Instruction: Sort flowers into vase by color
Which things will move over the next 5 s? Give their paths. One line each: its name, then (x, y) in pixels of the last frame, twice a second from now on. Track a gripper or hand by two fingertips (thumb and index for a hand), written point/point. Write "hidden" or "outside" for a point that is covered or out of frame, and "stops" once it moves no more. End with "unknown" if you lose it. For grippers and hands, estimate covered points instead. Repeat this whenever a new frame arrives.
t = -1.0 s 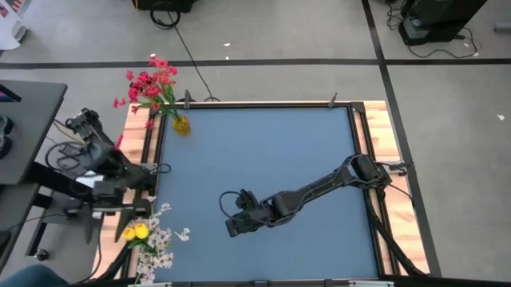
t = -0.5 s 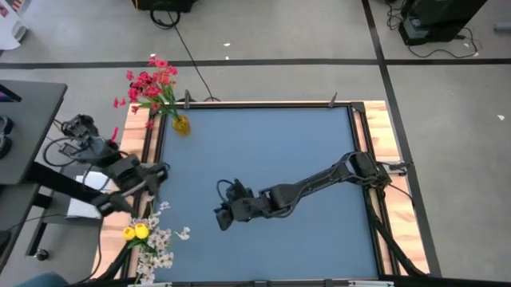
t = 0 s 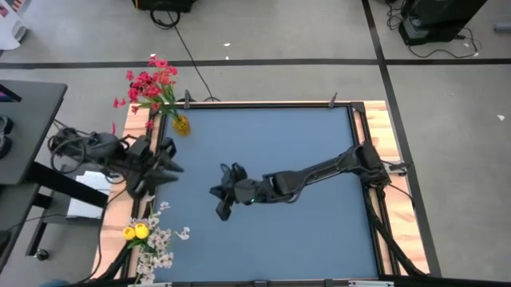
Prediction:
robot's left gripper: (183, 173)/(177, 181) (194, 158)/(193, 159) (191, 149)/(191, 150) (197, 155)/(197, 155) (201, 154)/(201, 154) (193, 153)/(193, 153) (196, 157)/(196, 157) (196, 158)/(196, 158) (198, 162)/(198, 162) (200, 167)/(200, 167) (200, 171)/(200, 171)
robot's right gripper: (209, 195)/(211, 191) (218, 162)/(218, 162) (259, 145)/(259, 145) (284, 146)/(284, 146) (285, 150)/(285, 150) (299, 154)/(299, 154) (307, 157)/(307, 157) (313, 157)/(313, 157) (314, 158)/(314, 158) (314, 162)/(314, 162) (313, 163)/(313, 163)

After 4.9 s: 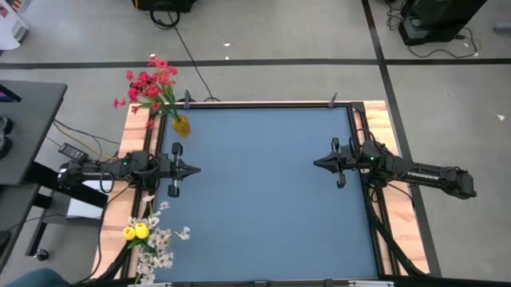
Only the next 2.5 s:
human hand: outside outside outside (1, 250)/(10, 244) (1, 246)/(13, 236) (1, 242)/(10, 233)

